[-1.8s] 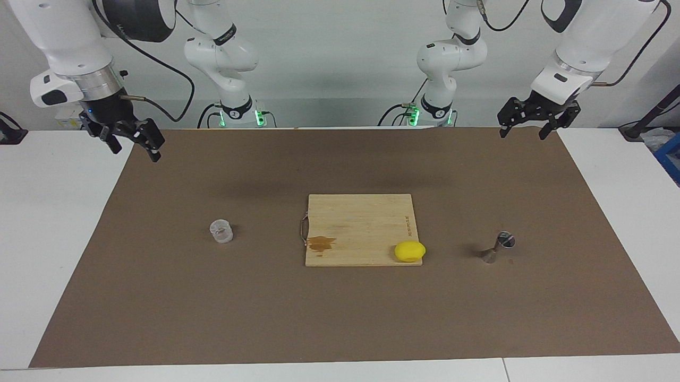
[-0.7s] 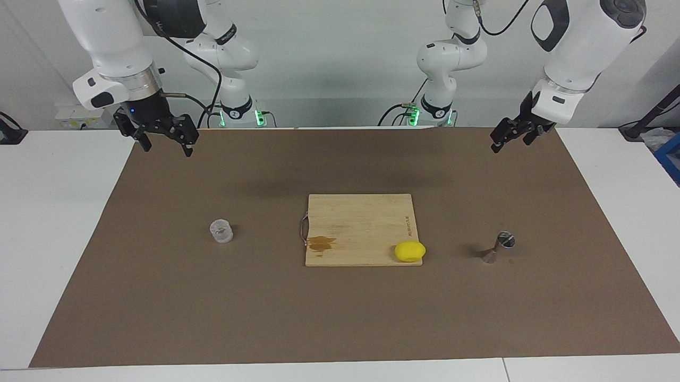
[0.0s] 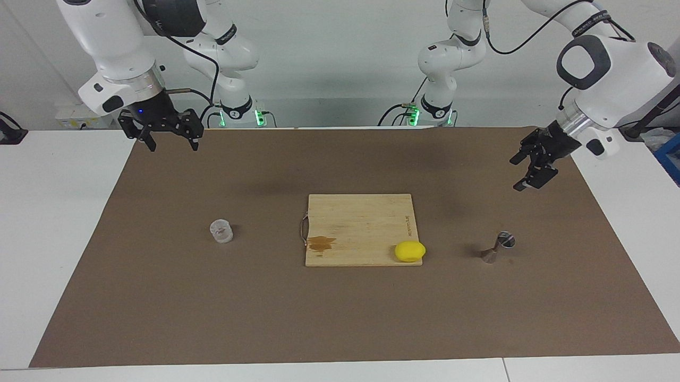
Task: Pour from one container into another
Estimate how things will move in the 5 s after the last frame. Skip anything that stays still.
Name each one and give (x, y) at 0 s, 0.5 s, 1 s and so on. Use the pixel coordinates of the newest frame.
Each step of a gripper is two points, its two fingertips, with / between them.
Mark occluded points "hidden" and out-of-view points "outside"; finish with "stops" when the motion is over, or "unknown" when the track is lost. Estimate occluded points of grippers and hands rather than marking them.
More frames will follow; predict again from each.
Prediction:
robot's left gripper: (517, 187)/(513, 163) (542, 217)/(512, 195) (552, 225)/(518, 208) (533, 229)/(502, 212) (521, 230)/(491, 212) (522, 234)/(491, 217) (520, 238)/(489, 222) (517, 242)/(485, 228) (523, 244)/(490, 230) (519, 245)/(491, 234) (519, 246)/(494, 236)

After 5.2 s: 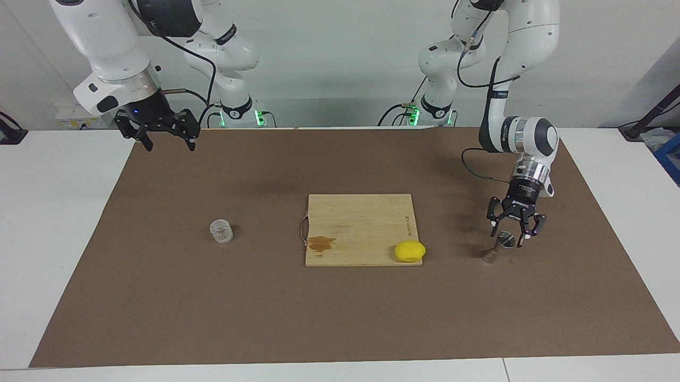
metal jigger: (499, 247) (499, 247) (499, 247) (497, 247) (479, 233) (454, 221) (399, 216) (353, 225) (335, 228) stops
robot's left gripper: (521, 246)/(496, 237) (519, 248)/(496, 239) (517, 248)/(499, 241) (516, 248)/(497, 240) (497, 233)/(479, 221) (443, 220)/(429, 205) (379, 216)/(366, 203) (343, 231)/(332, 217) (342, 236)/(331, 222) stops
robot's right gripper: (152, 148)/(191, 148) (152, 148)/(191, 148) (152, 148)/(191, 148) (152, 148)/(191, 148) (152, 148)/(191, 148) (152, 148)/(191, 148) (152, 148)/(191, 148) (154, 144)/(189, 153) (175, 155)/(190, 176) (178, 186)/(177, 213) (188, 211)/(182, 239)

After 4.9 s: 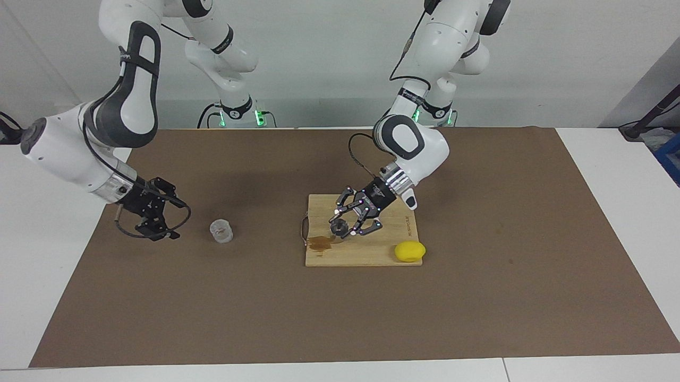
small clear cup: (221, 230) (221, 230) (221, 230) (221, 230) (221, 230) (221, 230) (221, 231) (234, 231) (273, 228) (301, 225) (310, 224)
robot's left gripper: (343, 239)/(332, 225) (344, 239)/(333, 226) (348, 241)/(333, 223) (355, 234)/(336, 209) (377, 233)/(360, 210) (432, 246)/(416, 225) (465, 232)/(465, 211) (479, 209)/(501, 196) (490, 182)/(521, 178) (487, 176)/(520, 173) (494, 148)/(528, 146)
robot's right gripper: (184, 208)/(178, 236) (203, 221)/(199, 249) (214, 221)/(212, 247) (220, 220)/(217, 246) (223, 221)/(221, 246) (225, 227)/(223, 243) (226, 228)/(223, 243) (249, 227)/(245, 243) (275, 225)/(273, 241) (297, 224)/(297, 239) (309, 220)/(312, 235)

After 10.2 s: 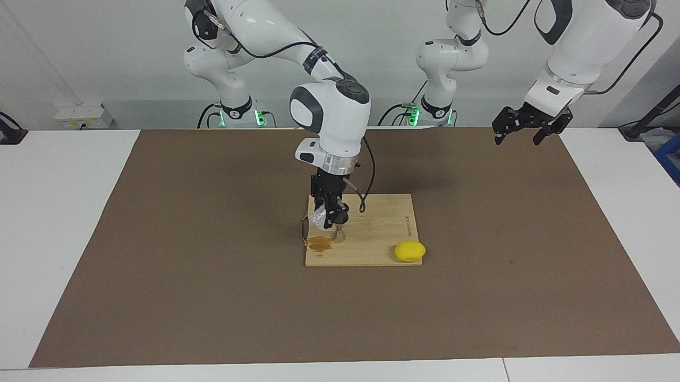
small clear cup: (321, 218) (319, 218) (315, 222) (313, 223) (279, 228) (247, 230) (227, 228) stops
robot's right gripper: (318, 214)/(327, 226) (315, 215)/(322, 228) (315, 216)/(321, 229) (309, 220)/(310, 235) (277, 227)/(277, 242) (250, 227)/(248, 242) (227, 225)/(226, 238) (225, 216)/(223, 241) (214, 203)/(222, 224) (209, 200)/(235, 209) (179, 171)/(212, 176)

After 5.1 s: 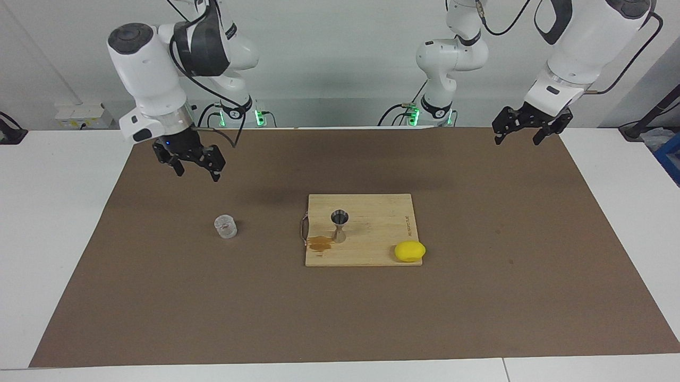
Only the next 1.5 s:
robot's right gripper: (172, 168)/(206, 173) (140, 139)/(178, 145) (147, 143)/(187, 145) (153, 142)/(193, 144)

